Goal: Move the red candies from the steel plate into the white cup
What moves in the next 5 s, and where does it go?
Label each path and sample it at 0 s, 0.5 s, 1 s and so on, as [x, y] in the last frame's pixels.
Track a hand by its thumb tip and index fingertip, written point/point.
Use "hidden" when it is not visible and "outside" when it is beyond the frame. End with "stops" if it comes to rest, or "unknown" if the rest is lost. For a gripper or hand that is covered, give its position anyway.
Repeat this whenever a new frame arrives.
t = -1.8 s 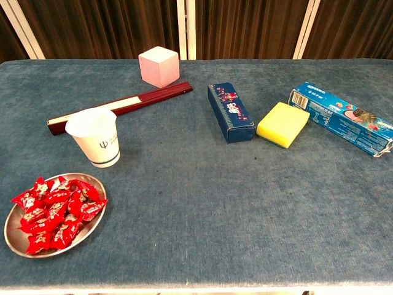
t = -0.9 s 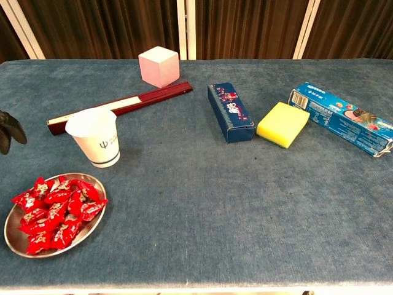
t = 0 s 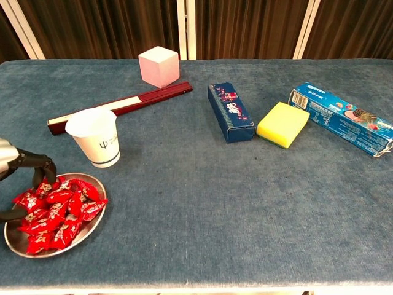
red wrapped candy: [29, 201] [25, 178] [44, 133] [79, 94] [84, 107] hidden hidden hidden hidden hidden hidden
red wrapped candy: [59, 197] [59, 197] [59, 197] [59, 197] [59, 197] [59, 197] [59, 197] [59, 197] [60, 197] [59, 167] [72, 119]
red wrapped candy: [64, 186] [67, 186] [69, 186] [69, 186] [69, 186] [69, 186] [69, 186] [69, 186] [66, 186] [60, 190] [58, 191]
red wrapped candy: [45, 188] [48, 188] [50, 187] [50, 187] [50, 187] [50, 187] [50, 187] [50, 187] [44, 191] [39, 193] [37, 194]
left robot hand: [26, 211]/[52, 183] [30, 185]/[41, 170] [53, 137]/[55, 131] [87, 98]/[93, 86] [66, 109]/[79, 82] [2, 121]/[21, 76] [32, 187]/[55, 159] [52, 203]/[68, 179] [55, 207]/[67, 187] [56, 174]/[61, 160] [71, 125]/[71, 113]

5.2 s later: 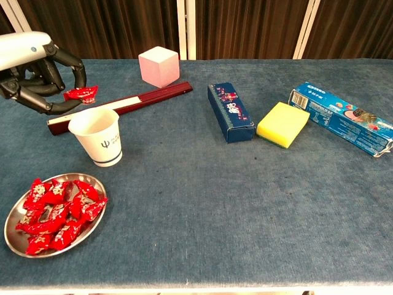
red wrapped candy: [58, 191] [58, 191] [58, 191] [58, 191] [59, 190] [56, 190] [54, 170] [70, 133] [95, 125] hidden hidden
red wrapped candy: [37, 194] [37, 194] [37, 194] [37, 194] [38, 194] [34, 198] [30, 202] stops
red wrapped candy: [29, 219] [29, 219] [29, 219] [29, 219] [29, 219] [28, 223] [27, 227] stops
left robot hand: [80, 101]/[80, 89] [76, 111]/[85, 98] [29, 126]/[43, 108] [52, 187]/[65, 167] [58, 199]/[69, 178] [59, 195]/[65, 184] [59, 167]/[61, 163] [74, 123]/[76, 119] [83, 105]/[88, 97] [45, 112]/[60, 87] [66, 181]/[82, 160]

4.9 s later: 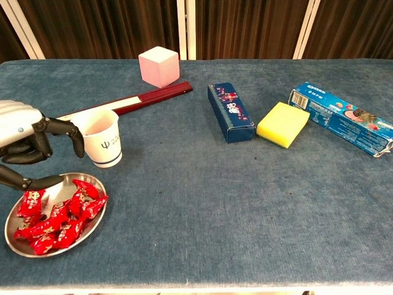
red wrapped candy: [87, 189] [87, 189] [88, 187] [85, 180] [80, 127] [92, 103] [98, 123] [99, 128] stops
red wrapped candy: [77, 203] [77, 203] [79, 206] [80, 208] [77, 207] [76, 206] [76, 206] [76, 206] [74, 205] [71, 205] [70, 208]
red wrapped candy: [59, 213] [59, 213] [59, 215] [58, 217] [57, 215] [57, 215] [57, 215] [57, 215] [55, 214] [50, 211] [46, 209]
left robot hand: [63, 178]/[80, 157] [75, 191]/[90, 172] [81, 195]/[93, 179] [80, 184]/[90, 173] [75, 132]/[82, 120] [90, 108]/[95, 97] [61, 114]/[78, 92] [63, 169]/[83, 144] [68, 209]/[88, 186] [63, 211]/[82, 188] [61, 213]/[77, 194]

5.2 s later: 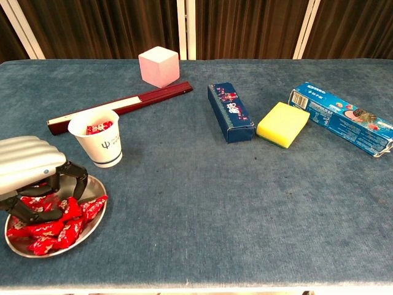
red wrapped candy: [70, 210] [74, 204] [76, 137] [90, 118] [99, 130] stops
red wrapped candy: [93, 208] [95, 203] [93, 203] [93, 203] [93, 203] [93, 203] [93, 203] [93, 204] [89, 193] [85, 147] [85, 100]
red wrapped candy: [45, 229] [47, 226] [51, 221] stops
left robot hand: [62, 214]/[76, 199] [66, 206]/[74, 194] [68, 140]/[73, 129] [74, 109]/[83, 96] [76, 139]/[90, 122] [74, 184]/[92, 160] [78, 207]/[97, 182] [80, 215]/[97, 194] [79, 201]/[92, 185] [75, 155]/[86, 139] [77, 107]/[86, 91]

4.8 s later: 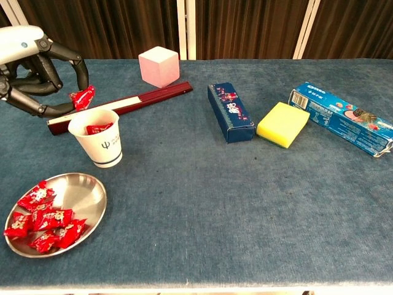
red wrapped candy: [82, 98] [88, 101] [100, 125] stops
red wrapped candy: [36, 196] [36, 196] [36, 196] [36, 196] [36, 196] [36, 197] [36, 188] [52, 145] [84, 101] [105, 112] [105, 112]
left robot hand: [74, 106]/[84, 90] [80, 107]/[90, 93] [46, 118]/[63, 93] [32, 173]/[55, 147] [29, 201]/[53, 176] [29, 208]/[49, 186] [30, 198]/[44, 180] [46, 151]/[56, 138] [80, 106]/[88, 93] [60, 119]/[84, 81] [23, 170]/[47, 146]

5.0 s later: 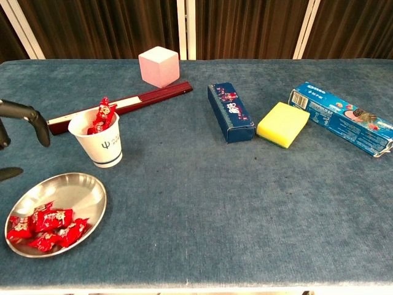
red wrapped candy: [54, 219] [54, 219] [56, 219] [62, 216] [63, 215] [63, 143] [76, 98] [84, 130] stops
left robot hand: [23, 170]/[47, 146] [52, 211]/[73, 189] [47, 222]/[68, 198] [60, 229]/[74, 205] [57, 222]/[66, 206] [59, 148]/[63, 135] [74, 101]/[74, 91] [79, 124]/[84, 104] [27, 154]/[37, 127] [30, 193]/[44, 167] [36, 217]/[50, 193]

